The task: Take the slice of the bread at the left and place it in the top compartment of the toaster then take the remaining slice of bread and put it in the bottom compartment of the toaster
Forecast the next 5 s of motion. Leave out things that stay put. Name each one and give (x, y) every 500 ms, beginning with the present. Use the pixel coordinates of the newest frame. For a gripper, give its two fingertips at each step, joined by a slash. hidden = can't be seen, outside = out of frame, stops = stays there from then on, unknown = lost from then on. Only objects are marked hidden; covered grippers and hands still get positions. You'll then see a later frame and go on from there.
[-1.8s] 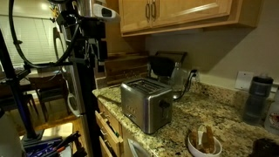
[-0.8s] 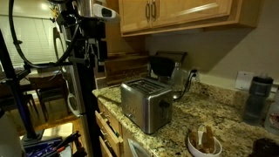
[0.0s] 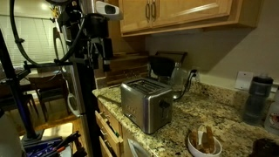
black robot gripper: (95, 69)/(107, 71) (102, 72)/(115, 73) (109, 80)/(123, 84) (113, 83)/(128, 87) (113, 82)/(131, 86) (124, 85)/(147, 86) (137, 97)/(163, 101) (150, 110)/(180, 118) (161, 119)/(198, 129) (174, 125)/(215, 136) (179, 127)/(221, 138)

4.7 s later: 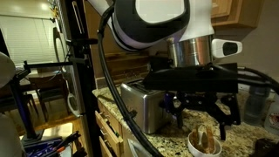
bread slice: (195, 139) (195, 139) (195, 139) (195, 139) (195, 139) (195, 139) (195, 139) (194, 138) (193, 137) (192, 135) (195, 133)
black robot gripper: (180, 128)/(223, 140) (177, 127)/(217, 137) (174, 126)/(210, 135) (178, 131)/(213, 143) (179, 129)/(212, 138) (173, 126)/(204, 133) (172, 128)/(203, 135) (176, 131)/(201, 137) (182, 134)/(198, 138) (188, 137)/(195, 139) (191, 136)/(198, 138)

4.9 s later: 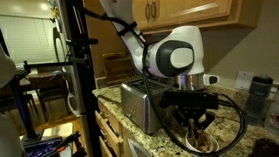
bread slice: (193, 134) (199, 130) (204, 125) (201, 124) (200, 118) (202, 111) (205, 98) (202, 86) (194, 81) (186, 76) (177, 73)
bread slice: (204, 141) (204, 138) (208, 139) (207, 137) (205, 133) stops
white bowl: (202, 145) (202, 144) (204, 143) (204, 142) (202, 137) stops
black robot gripper: (190, 136)/(196, 139) (195, 133)/(201, 134) (201, 128)/(207, 130) (197, 126)/(203, 128) (196, 120)/(201, 121) (199, 114)/(205, 115) (201, 102)/(207, 103) (199, 87)/(205, 88) (191, 82)/(196, 82) (183, 76)/(188, 76) (174, 72)/(179, 73)

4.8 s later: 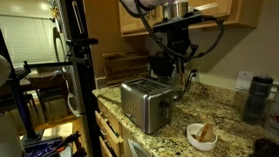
bread slice: (181, 73) (170, 73) (160, 73) (153, 74) (151, 79) (150, 87) (149, 90) stops
black robot gripper: (178, 72)/(183, 73) (167, 73)/(172, 73) (157, 73)/(162, 73) (149, 73)/(155, 74) (149, 74)/(154, 76) (149, 76)/(156, 80) (151, 76)/(163, 80) (160, 77)/(181, 79) (170, 79)/(196, 81) (179, 87)/(207, 90) (190, 99)/(220, 106)

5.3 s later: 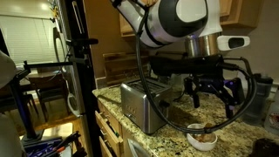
bread slice: (205, 133) (205, 133) (205, 133) (205, 133) (205, 134) (205, 134) (204, 134) (204, 133) (206, 130) (209, 120) (211, 111)
black robot gripper: (197, 107)/(229, 118) (198, 111)/(229, 123) (199, 114)/(228, 127) (195, 117)/(222, 131) (196, 123)/(220, 137) (202, 128)/(215, 136) (207, 133)/(211, 136) (207, 132)/(211, 134) (210, 127)/(213, 129) (213, 118)/(216, 120) (213, 107)/(217, 108)

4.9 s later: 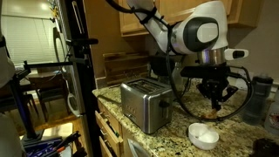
bread slice: (211, 112) (206, 101) (200, 89) (192, 83) (185, 77) (173, 74) (167, 74) (160, 73) (155, 72) (152, 75) (151, 75)
black robot gripper: (214, 109)/(218, 110) (209, 95)/(212, 96) (204, 82)/(207, 82) (196, 74)/(199, 75) (188, 67)/(191, 67) (177, 64)/(180, 64) (171, 65)/(174, 66) (163, 65)/(166, 66) (156, 65)/(159, 65) (153, 67)/(156, 67) (152, 67)/(155, 68)

